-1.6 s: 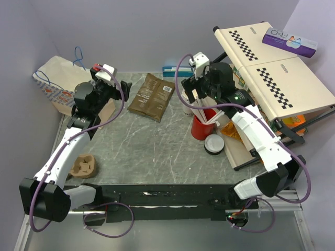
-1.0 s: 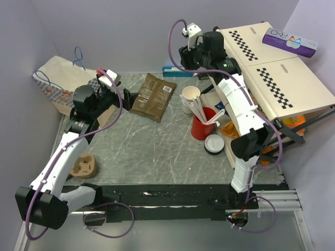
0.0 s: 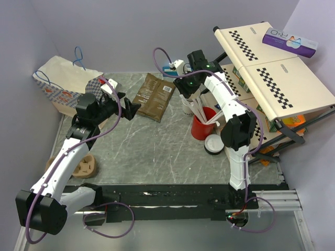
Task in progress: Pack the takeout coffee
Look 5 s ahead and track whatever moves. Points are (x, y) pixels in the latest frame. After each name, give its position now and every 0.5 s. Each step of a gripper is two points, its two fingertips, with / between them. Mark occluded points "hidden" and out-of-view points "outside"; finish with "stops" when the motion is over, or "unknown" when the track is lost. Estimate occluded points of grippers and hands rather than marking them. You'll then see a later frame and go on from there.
dark paper coffee cup: (191, 97) (191, 97) (191, 97) (191, 96) (191, 94) (193, 89) (193, 88) (193, 87) hidden (169, 108) (155, 127)
robot's left gripper: (125, 94)/(141, 104) (126, 94)/(141, 104) (126, 94)/(141, 104) (126, 95)/(141, 105) (126, 97)/(141, 107) (126, 98)/(141, 107) (131, 97)/(145, 103) (156, 93)/(167, 93) (143, 84)/(155, 85) (111, 83)/(129, 87) (100, 95)/(120, 100)
robot's right gripper: (182, 98)/(188, 91) (183, 100)/(188, 94) (185, 99)/(188, 96) (187, 97)/(187, 97) (188, 93)/(188, 93) (189, 86)/(189, 86) (188, 89)/(188, 89) (190, 87)/(190, 87) (181, 71)/(181, 71) (167, 123)/(167, 123) (154, 137)/(154, 137)

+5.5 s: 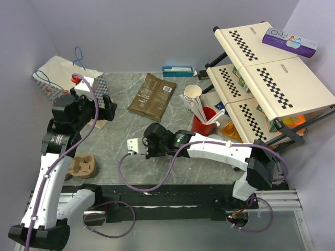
robot's left gripper: (96, 99)/(116, 104) (96, 104)/(116, 108) (94, 105)/(114, 109) (95, 106)/(115, 110) (115, 116)/(130, 122) (117, 114)/(131, 119) (117, 111)/(132, 115) stops
robot's right gripper: (152, 149)/(152, 149) (152, 152)/(152, 152) (153, 155)/(153, 153) (155, 160)/(154, 153) (172, 134)/(175, 118) (199, 139)/(204, 129) (206, 150)/(207, 144) (209, 154)/(211, 149) (210, 154)/(211, 149) (210, 152)/(211, 149) (212, 151)/(212, 151)

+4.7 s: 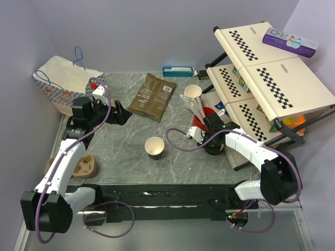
white plastic lid: (214, 143) (215, 143) (214, 143) (211, 142) (196, 132) (181, 127) (171, 128) (168, 129) (163, 131) (158, 133) (153, 132)
robot's left gripper: (117, 109)/(131, 113) (117, 110)/(132, 114) (118, 111)/(132, 115) (120, 112)/(133, 117) (136, 116)/(145, 134) (151, 116)/(154, 138) (166, 116)/(164, 134) (169, 124)/(166, 135) (158, 114)/(158, 136) (123, 116)/(138, 130) (131, 127)/(145, 137)
robot's right gripper: (211, 152)/(211, 150) (213, 151)/(213, 151) (214, 147)/(214, 147) (211, 147)/(211, 147) (199, 140)/(199, 140) (185, 131)/(185, 131) (175, 131)/(175, 131) (174, 132)/(174, 132) (174, 133)/(174, 133) (161, 138)/(161, 138) (154, 129)/(154, 129)

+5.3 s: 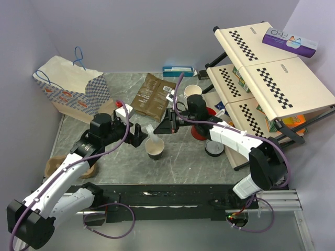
white plastic lid: (152, 134) (152, 140) (155, 140) (158, 140) (158, 140) (158, 140) (156, 141) (155, 141) (155, 141) (154, 141) (153, 140)
robot's left gripper: (133, 125)/(147, 135) (134, 127)/(147, 138) (135, 129)/(148, 140) (136, 132)/(149, 143) (138, 134)/(150, 143) (139, 138)/(152, 143) (137, 142)/(151, 146) (137, 142)/(150, 145) (138, 142)/(151, 146) (140, 142)/(152, 146) (141, 139)/(153, 145)
robot's right gripper: (154, 131)/(154, 131) (154, 137)/(154, 137) (157, 137)/(157, 137) (159, 137)/(159, 137) (159, 137)/(159, 137) (159, 137)/(159, 137) (159, 138)/(159, 138) (161, 138)/(161, 138) (161, 137)/(162, 137) (162, 136)/(164, 137) (163, 138)/(166, 139)

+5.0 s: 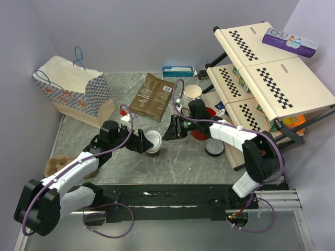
robot's left gripper: (141, 139)/(153, 145) (141, 137)/(153, 143) (141, 135)/(152, 141) (140, 136)/(152, 142) (140, 136)/(151, 143) (125, 125)/(138, 133) (114, 125)/(129, 128) (115, 126)/(129, 129) stops
robot's right gripper: (163, 138)/(166, 138) (163, 138)/(166, 139) (161, 139)/(166, 139) (160, 141)/(165, 141) (160, 140)/(165, 139) (154, 139)/(156, 125) (151, 144)/(149, 128) (151, 145)/(149, 130) (150, 146)/(147, 132) stops

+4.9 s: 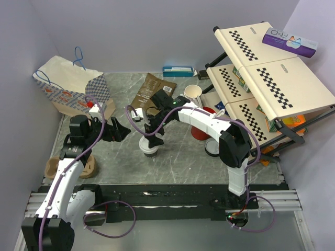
robot's left gripper: (116, 128)/(130, 130) (117, 128)/(130, 130) (117, 128)/(131, 130) (118, 128)/(131, 131) (118, 129)/(131, 131) (118, 129)/(131, 131) (118, 129)/(131, 130) (119, 128)/(131, 130) (121, 132)/(133, 133) (127, 140)/(135, 139) (131, 143)/(137, 141)

